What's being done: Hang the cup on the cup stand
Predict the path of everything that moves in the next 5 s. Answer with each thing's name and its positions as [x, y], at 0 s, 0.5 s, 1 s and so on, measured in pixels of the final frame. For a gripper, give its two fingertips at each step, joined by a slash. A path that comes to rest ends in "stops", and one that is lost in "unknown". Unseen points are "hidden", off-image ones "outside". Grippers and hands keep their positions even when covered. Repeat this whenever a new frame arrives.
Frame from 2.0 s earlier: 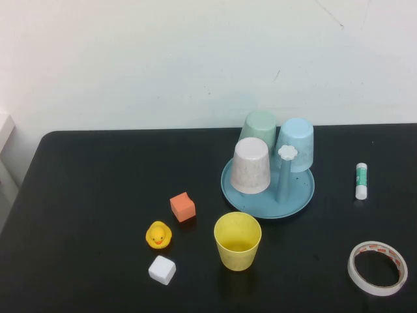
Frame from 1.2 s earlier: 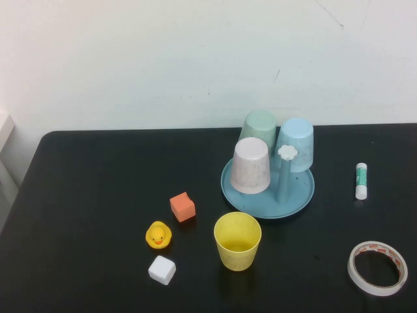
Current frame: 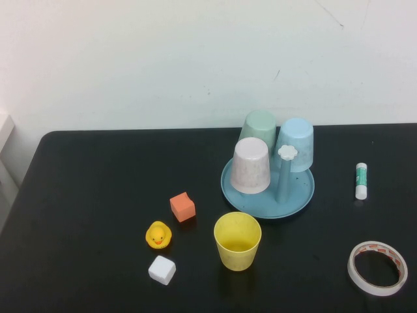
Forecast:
yellow plastic cup: [238, 241] [238, 241] [238, 241] [238, 241] [238, 241] [238, 241] [238, 241] [245, 240] [217, 196] [108, 183] [59, 211]
robot's left gripper: outside outside outside outside outside outside outside outside [38, 231]/[26, 190] [57, 233]/[11, 176] [56, 232]/[8, 175]
robot's right gripper: outside outside outside outside outside [345, 213]/[345, 213] [253, 213]/[270, 199] [244, 234]/[251, 229] [215, 175]/[217, 173] [105, 150]/[107, 147] [40, 177]/[43, 173]

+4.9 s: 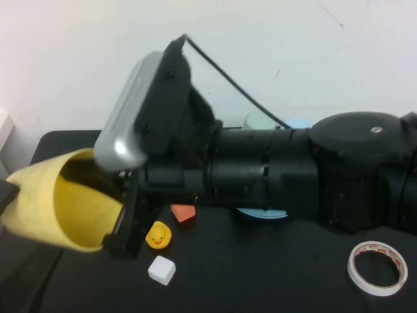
yellow plastic cup: [64, 200] [40, 256] [18, 231] [9, 204] [52, 143] [156, 88] [266, 117] [297, 123] [299, 128] [295, 144] [289, 172]
robot's left gripper: [57, 233]/[10, 175] [44, 225]/[8, 178] [35, 218]/[13, 178] outside [50, 63]/[96, 91] [178, 32]/[214, 51] [302, 84]/[332, 100] [320, 90]/[347, 107] [319, 99]/[345, 113] [313, 117]/[340, 129] [310, 115]/[342, 132]
robot's right gripper: [55, 159]/[57, 155] [14, 208]/[16, 204] [17, 228]/[39, 176] [118, 274]/[136, 217] outside outside outside stops

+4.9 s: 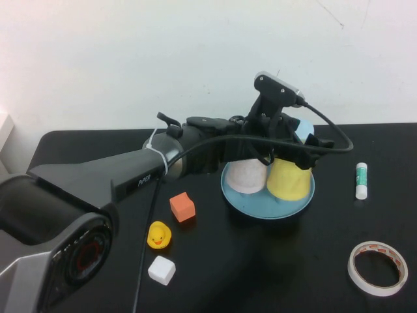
robot's left gripper: [313, 122]/[344, 138] outside outside outside outside outside outside outside outside outside outside

